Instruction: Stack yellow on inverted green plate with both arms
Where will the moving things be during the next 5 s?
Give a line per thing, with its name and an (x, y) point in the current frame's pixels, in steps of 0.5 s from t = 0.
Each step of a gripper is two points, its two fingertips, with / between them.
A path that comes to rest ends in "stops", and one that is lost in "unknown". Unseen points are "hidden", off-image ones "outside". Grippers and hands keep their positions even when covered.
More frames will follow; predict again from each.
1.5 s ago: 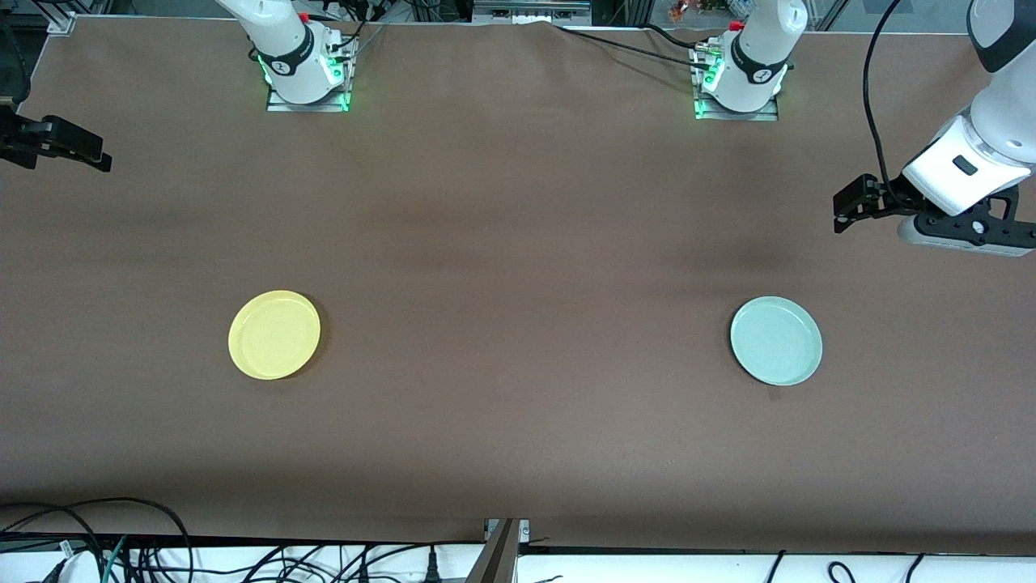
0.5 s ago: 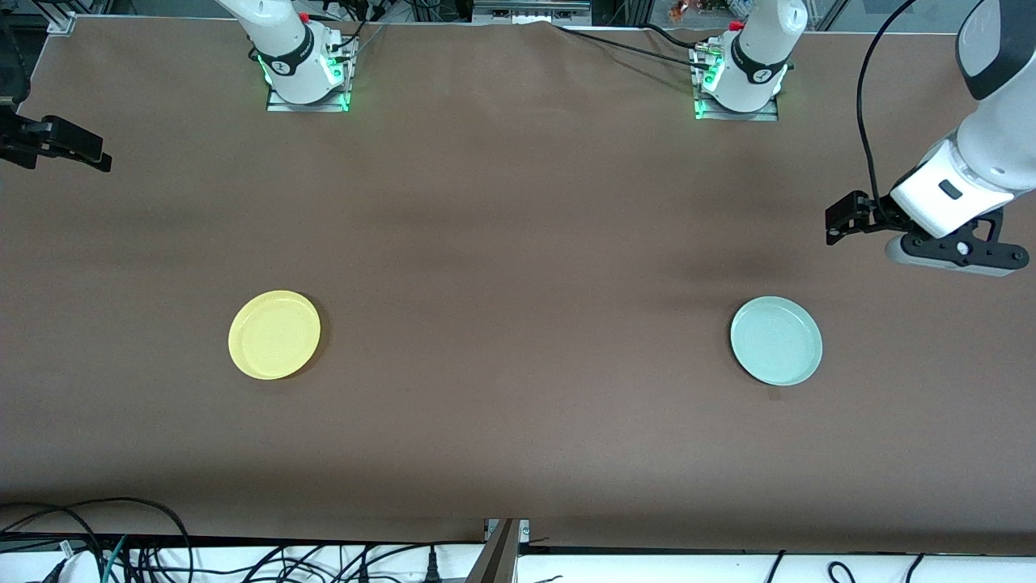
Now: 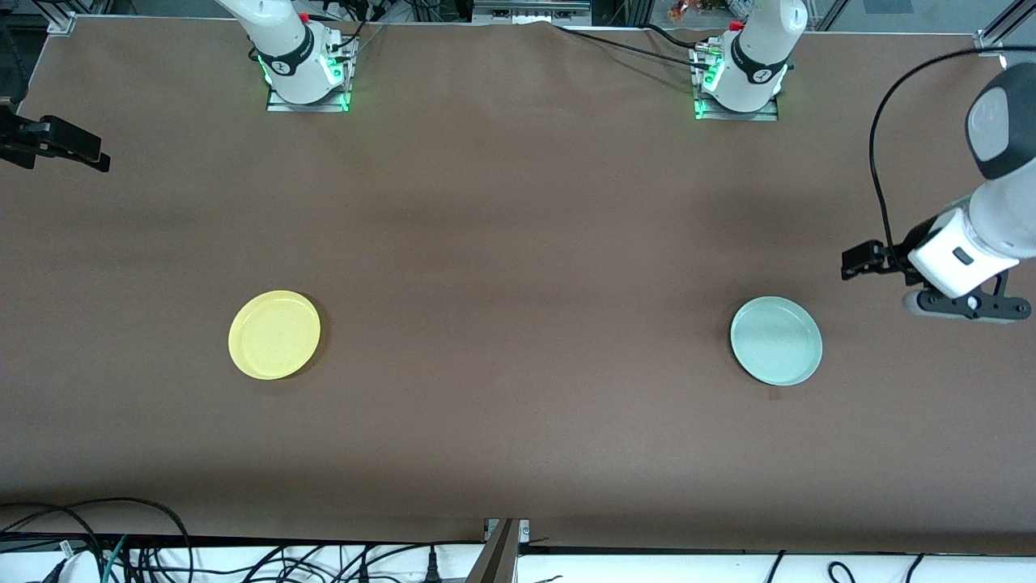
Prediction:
pale green plate: (775, 340) (775, 340) (775, 340) (775, 340) (772, 336) (766, 328) (744, 308) (717, 290) (696, 284) (674, 277) (657, 279)
robot's left gripper: (844, 274)/(903, 280) (809, 343)/(861, 355) (793, 345)/(835, 364) (794, 342)/(832, 362) (803, 345)/(820, 356) (810, 352)/(812, 353) (782, 339)/(783, 340) (757, 315)/(758, 316) (723, 299)/(724, 300) (674, 282)/(675, 283) (659, 268)/(660, 268)

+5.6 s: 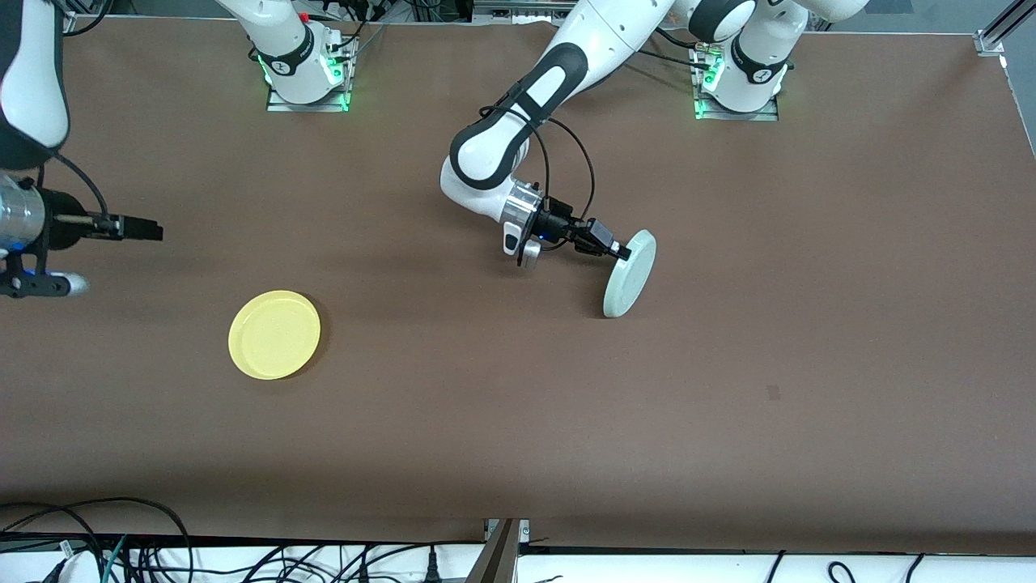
pale green plate: (630, 274) (625, 272) (601, 271) (595, 273) stops
yellow plate: (274, 334) (274, 334) (274, 334) (274, 334) (274, 334) (274, 334) (282, 332) (294, 330) (370, 321) (441, 311) (499, 298)
robot's left gripper: (630, 256)/(631, 255) (622, 256)/(622, 256) (582, 255)/(594, 252) (522, 260)/(563, 261) (583, 300)/(636, 300) (719, 328)/(782, 330) (856, 301)/(925, 300) (863, 244)/(927, 245) (845, 226)/(910, 229) (838, 226)/(904, 231) (832, 220)/(900, 227)
robot's right gripper: (101, 231)/(158, 234) (147, 274)/(194, 277) (177, 303)/(218, 309) (203, 319)/(240, 326) (212, 322)/(248, 328) (222, 328)/(255, 331) (236, 330)/(249, 331) (252, 324)/(254, 324) (312, 319)/(313, 319) (413, 306)/(414, 306) (520, 280)/(522, 280)

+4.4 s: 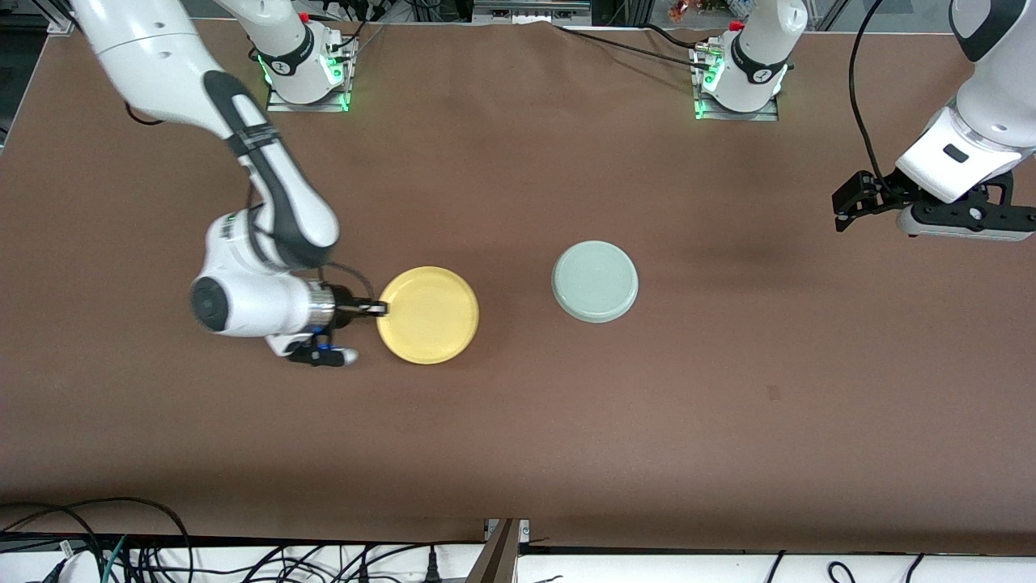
yellow plate: (427, 314) (485, 301) (543, 288) (599, 275) stops
robot's right gripper: (382, 309)/(383, 309) (498, 290)/(499, 290) (556, 265)/(557, 265) (561, 264)/(565, 265) (522, 278)/(555, 284) (436, 302)/(481, 305) (267, 309)/(315, 313) (114, 255)/(172, 258) (59, 167)/(125, 169) (46, 153)/(114, 156) (43, 157)/(112, 162)

